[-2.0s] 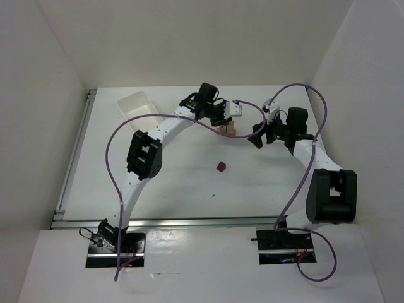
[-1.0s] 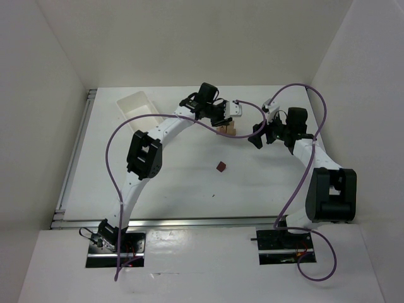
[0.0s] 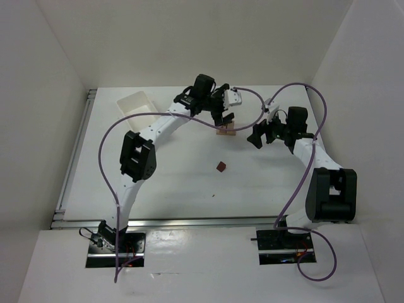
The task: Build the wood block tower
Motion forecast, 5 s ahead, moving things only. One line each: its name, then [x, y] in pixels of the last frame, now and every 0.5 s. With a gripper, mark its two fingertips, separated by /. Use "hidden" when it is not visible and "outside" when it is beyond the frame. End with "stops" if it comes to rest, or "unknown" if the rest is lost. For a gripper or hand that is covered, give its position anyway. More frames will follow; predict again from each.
robot's left gripper: [229, 103]/[232, 121] [174, 98]/[194, 97] [152, 137]/[172, 132] [156, 141]/[176, 138] [158, 142]/[177, 139] stops
robot's right gripper: [248, 138]/[261, 127] [234, 135]/[250, 129] [210, 167]/[227, 166] [209, 172]/[226, 172] [203, 171]/[221, 170] [194, 161]/[212, 157] [202, 168]/[220, 165] [211, 177]/[230, 175] [211, 174]/[230, 172] [210, 168]/[229, 166] [214, 163]/[225, 162]

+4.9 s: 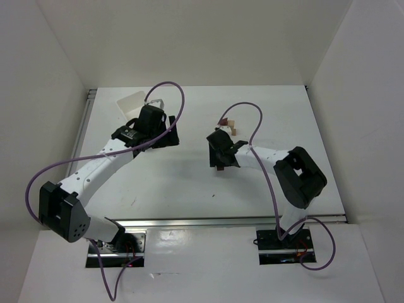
dark red triangular block: [220, 167] [220, 167] hidden hidden hidden hidden [232, 121] stops
robot's left gripper: [159, 142]/[178, 140] [158, 142]/[178, 140] [158, 142]/[178, 140] [153, 139]/[174, 139] [150, 134]/[171, 133] stops
robot's right gripper: [214, 163]/[225, 162] [217, 165]/[224, 164] [216, 161]/[223, 157] [231, 116]/[234, 110] [236, 121]/[238, 114] [234, 122]/[235, 116] [231, 124]/[232, 117] [229, 125]/[230, 119] stops

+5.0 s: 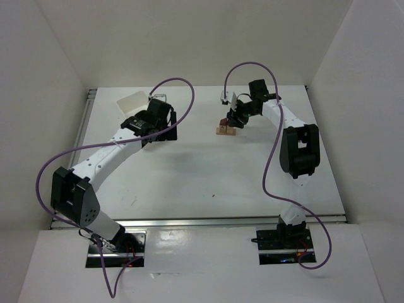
robot's right gripper: [229, 126]/[231, 117] [228, 124]/[230, 116] [227, 124]/[229, 117] [227, 126]/[230, 115] [226, 126]/[229, 114] [223, 125]/[226, 114] [222, 125]/[225, 116] [223, 125]/[225, 116] [223, 125]/[226, 115] [222, 122]/[225, 109] [242, 103]/[260, 96]

